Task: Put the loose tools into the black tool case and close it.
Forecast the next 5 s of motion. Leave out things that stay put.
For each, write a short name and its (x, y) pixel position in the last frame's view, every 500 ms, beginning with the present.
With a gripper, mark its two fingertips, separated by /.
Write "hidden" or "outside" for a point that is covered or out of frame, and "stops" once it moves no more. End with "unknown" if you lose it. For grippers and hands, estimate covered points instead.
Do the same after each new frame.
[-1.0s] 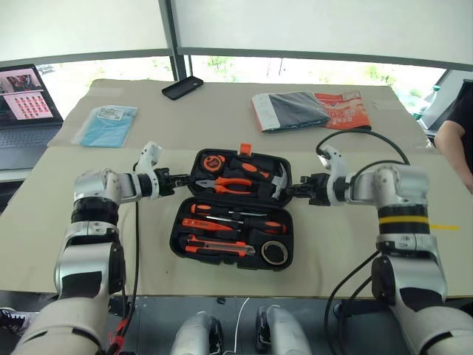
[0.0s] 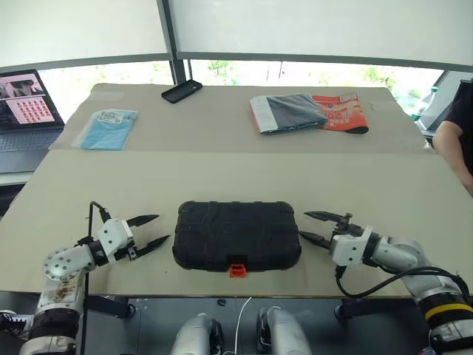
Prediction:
black tool case: (241, 236) (241, 236) (236, 227) (229, 211) (230, 211) (231, 211) (226, 211) stops
left gripper: (159, 215)/(170, 235) (168, 199)/(174, 207) (190, 200)/(190, 202) (187, 213)/(187, 215) (216, 206)/(216, 209) (244, 200)/(244, 203) (241, 202)/(241, 205) (241, 204)/(241, 207) (241, 206)/(241, 209) (239, 204)/(239, 208) (213, 192)/(220, 206)
right gripper: (304, 213)/(298, 231) (313, 251)/(310, 258) (281, 251)/(281, 253) (270, 211)/(270, 213) (266, 221)/(266, 223) (262, 231)/(262, 233) (258, 226)/(258, 228) (261, 222)/(261, 224) (265, 221)/(265, 223) (256, 227)/(256, 229) (279, 226)/(274, 233)

